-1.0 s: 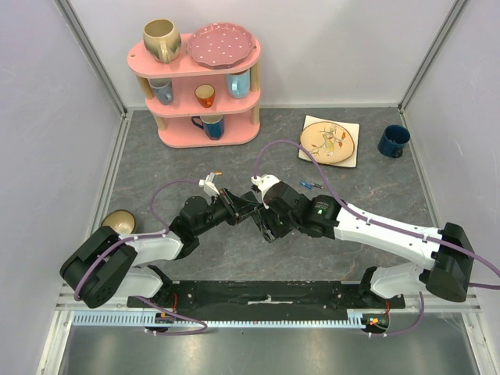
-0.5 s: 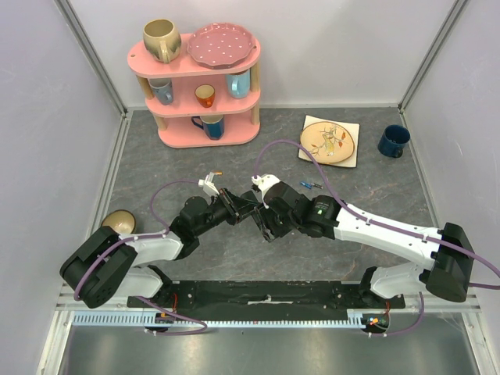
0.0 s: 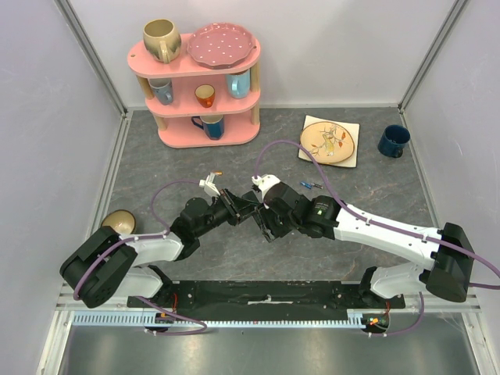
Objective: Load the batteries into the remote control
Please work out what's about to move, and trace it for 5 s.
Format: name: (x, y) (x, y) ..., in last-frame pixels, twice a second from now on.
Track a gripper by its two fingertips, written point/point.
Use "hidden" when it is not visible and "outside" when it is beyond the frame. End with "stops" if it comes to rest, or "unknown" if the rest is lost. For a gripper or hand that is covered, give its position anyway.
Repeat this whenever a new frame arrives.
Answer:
black remote control: (258, 216) (258, 216) (259, 217) (259, 217) (260, 217) (260, 216) (260, 216) (266, 214) (266, 214) (244, 209) (221, 204)
robot's left gripper: (262, 206)/(262, 205) (262, 207)/(263, 206) (263, 207)/(263, 206) (263, 209)/(264, 208) (263, 208)/(264, 207) (263, 208)/(264, 207) (263, 207)/(264, 206) (268, 206)/(269, 205) (269, 205)/(270, 204) (242, 194)/(244, 193) (221, 187)/(224, 188)
robot's right gripper: (264, 230)/(272, 224) (265, 231)/(273, 225) (265, 231)/(274, 225) (266, 231)/(274, 225) (267, 230)/(275, 224) (267, 228)/(275, 222) (267, 227)/(275, 221) (269, 228)/(279, 221) (271, 233)/(285, 220) (290, 219)/(310, 208) (293, 214)/(315, 205)

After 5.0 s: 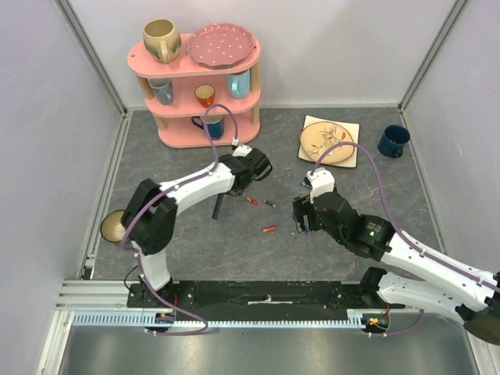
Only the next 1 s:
robot's left gripper: (219, 189)/(222, 189) (220, 195)/(222, 196) (222, 195)/(235, 200)
robot's right gripper: (293, 213)/(315, 205) (303, 213)/(326, 204) (310, 213)/(333, 205)

